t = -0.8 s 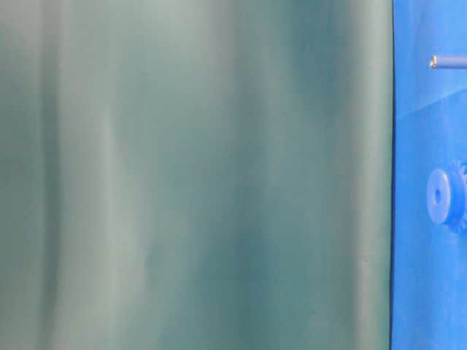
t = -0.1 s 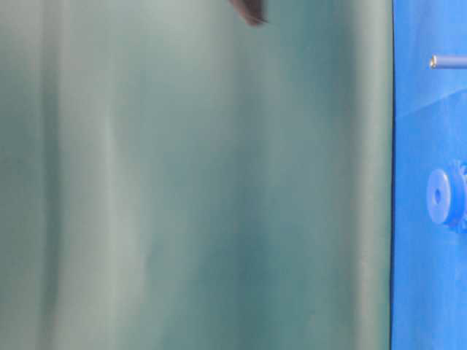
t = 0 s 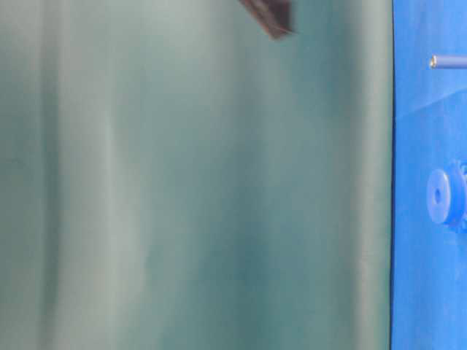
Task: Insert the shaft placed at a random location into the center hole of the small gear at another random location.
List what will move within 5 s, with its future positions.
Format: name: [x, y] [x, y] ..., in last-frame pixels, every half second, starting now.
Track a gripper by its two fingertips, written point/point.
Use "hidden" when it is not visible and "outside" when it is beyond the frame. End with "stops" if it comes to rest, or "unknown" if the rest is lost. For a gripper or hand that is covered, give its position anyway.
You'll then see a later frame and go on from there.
metal shaft: [455, 62] [455, 62] [455, 62] [452, 62] [436, 70] [414, 103] [395, 142] [396, 199] [422, 197] [447, 197] [452, 197]
black robot gripper: [285, 33]/[277, 36] [380, 56]/[361, 54] [453, 74]/[429, 69] [439, 73]/[433, 72] [419, 81]/[414, 80] [394, 114]/[390, 113] [374, 154]/[369, 152] [376, 211]/[371, 209] [402, 210]/[398, 208] [427, 209]/[423, 207] [433, 209]/[429, 207]

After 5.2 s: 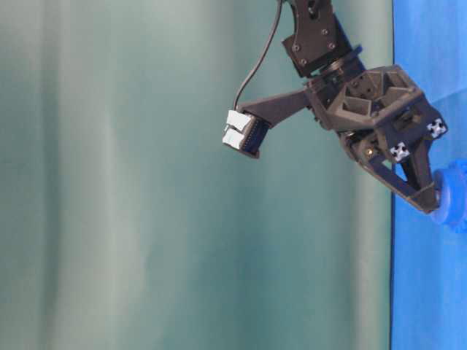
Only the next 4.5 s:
black robot gripper: [433, 209]/[429, 207] [424, 217]/[404, 203] [381, 216]/[365, 202] [347, 164]/[335, 158] [327, 56]/[314, 62] [319, 12]/[306, 23] stops

